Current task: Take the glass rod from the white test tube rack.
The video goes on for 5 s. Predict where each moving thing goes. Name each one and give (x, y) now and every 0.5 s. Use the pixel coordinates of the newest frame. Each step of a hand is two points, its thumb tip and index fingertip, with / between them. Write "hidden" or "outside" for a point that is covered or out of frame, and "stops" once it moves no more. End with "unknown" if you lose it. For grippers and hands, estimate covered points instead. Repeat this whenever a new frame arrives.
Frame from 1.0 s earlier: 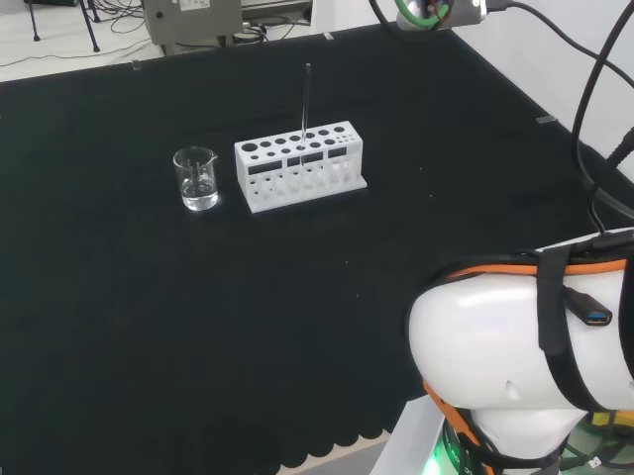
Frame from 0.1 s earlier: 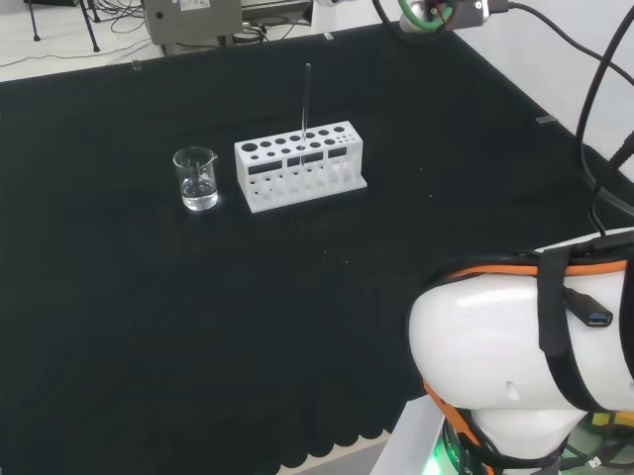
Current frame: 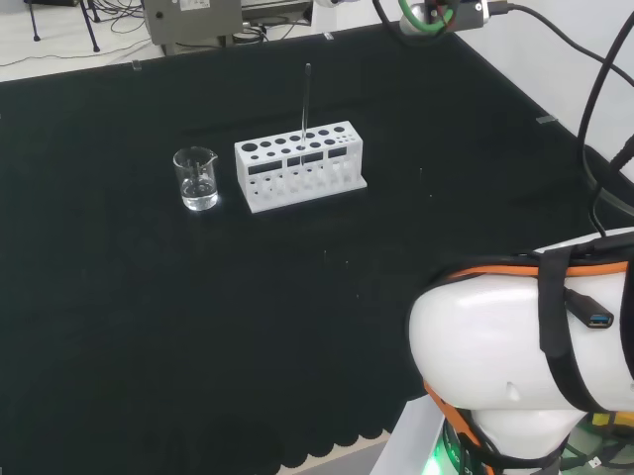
white five-fingered robot hand: outside (315, 9)/(317, 0) (317, 21)/(318, 2) (312, 36)/(312, 11) (300, 40)/(305, 14) (288, 52)/(298, 22) (278, 87)/(285, 61) (276, 96)/(282, 73) (284, 96)/(288, 74) (292, 93)/(294, 73) (299, 89)/(299, 75)

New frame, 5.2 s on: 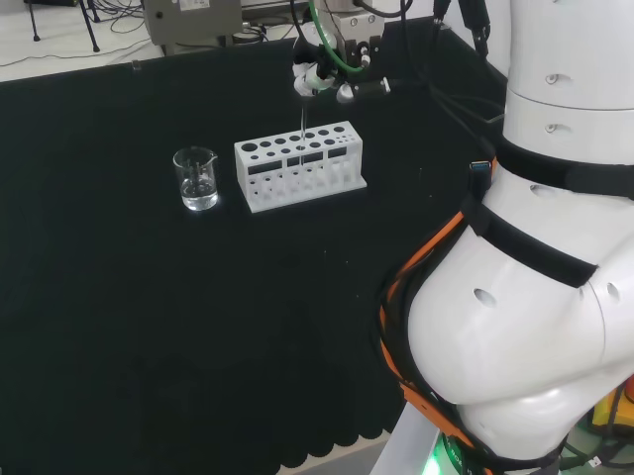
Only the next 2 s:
clear glass rod: (303, 119) (302, 117) (302, 105) (302, 88) (303, 82)
white five-fingered robot hand: (301, 88)/(300, 76) (300, 86)/(298, 75) (298, 71)/(296, 60) (297, 50)/(296, 39) (299, 42)/(298, 31)

